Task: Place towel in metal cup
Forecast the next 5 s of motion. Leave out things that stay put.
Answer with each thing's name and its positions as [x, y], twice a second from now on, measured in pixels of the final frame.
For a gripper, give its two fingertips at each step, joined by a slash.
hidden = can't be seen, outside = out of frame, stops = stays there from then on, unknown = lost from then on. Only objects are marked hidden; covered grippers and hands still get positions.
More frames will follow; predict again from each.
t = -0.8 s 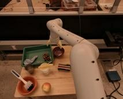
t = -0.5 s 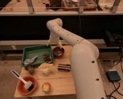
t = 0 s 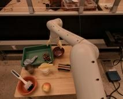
robot's right gripper: [59, 48]/[47, 46] [59, 48]/[47, 46] [59, 48]/[47, 46] [59, 48]/[47, 46] [56, 50]/[43, 48] [49, 52]/[36, 51] [46, 53]/[33, 53] [35, 55]/[21, 58] [35, 59]/[21, 62] [35, 60]/[23, 63] [33, 61]/[28, 63]

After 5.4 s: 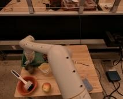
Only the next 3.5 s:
small gray towel: [29, 60] [28, 62] [27, 64] [27, 67] [27, 68] [27, 68] [27, 67] [27, 67]
robot's right gripper: [30, 60]/[29, 60] [28, 58]/[27, 58] [29, 63]/[28, 63] [29, 66]/[28, 66] [29, 66]/[28, 66] [32, 66]/[24, 68] [34, 63]/[21, 67] [34, 63]/[21, 66]

